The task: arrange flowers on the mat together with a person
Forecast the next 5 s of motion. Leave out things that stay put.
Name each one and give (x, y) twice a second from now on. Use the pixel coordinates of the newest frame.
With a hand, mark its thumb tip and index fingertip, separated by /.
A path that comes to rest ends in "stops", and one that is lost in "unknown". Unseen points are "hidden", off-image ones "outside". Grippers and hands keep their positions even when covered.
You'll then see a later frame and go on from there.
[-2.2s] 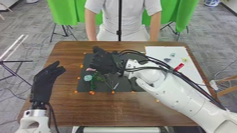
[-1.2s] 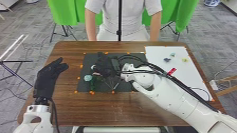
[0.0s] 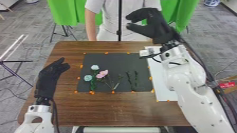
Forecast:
dark blue flower: hidden (167, 60) hidden hidden hidden hidden hidden (115, 74) stops
left robot hand: (70, 66)/(64, 58) (74, 66)/(69, 58) (78, 65)/(73, 57) (86, 61)/(83, 54) (82, 62)/(77, 53) (81, 62)/(75, 54) (80, 62)/(74, 54) (79, 63)/(74, 55) (79, 63)/(73, 55) stops
right robot hand: (127, 26)/(126, 17) (159, 47)/(161, 40) (159, 62)/(164, 55) (158, 62)/(163, 54) (160, 63)/(164, 55) (162, 62)/(166, 55) (164, 61)/(168, 54) (166, 60)/(169, 53) (178, 51)/(181, 44) (184, 53)/(190, 44) (183, 59)/(188, 52)
human hand: outside outside outside (118, 42)/(120, 45) (158, 56)/(161, 59) outside outside outside outside outside outside

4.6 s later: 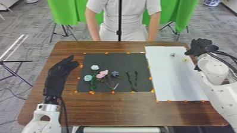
yellow flower: (185, 60) hidden hidden hidden (127, 64) (129, 65) (131, 67) (130, 69) stops
right robot hand: (185, 54)/(191, 45) (182, 60)/(187, 54) (175, 59)/(177, 54) (165, 53)/(164, 48) (141, 60)/(139, 55) (130, 66)/(128, 62) (131, 69)/(129, 64) (139, 63)/(137, 57) (151, 51)/(149, 44) (163, 38)/(162, 32) (164, 64)/(166, 56)

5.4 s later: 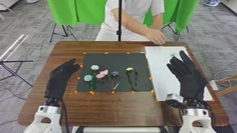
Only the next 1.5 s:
small teal flower: (173, 55) (173, 55) hidden (144, 78)
human hand: (161, 39)/(166, 41) (166, 58)/(169, 59) (145, 68)/(149, 72) (156, 45)/(161, 48)

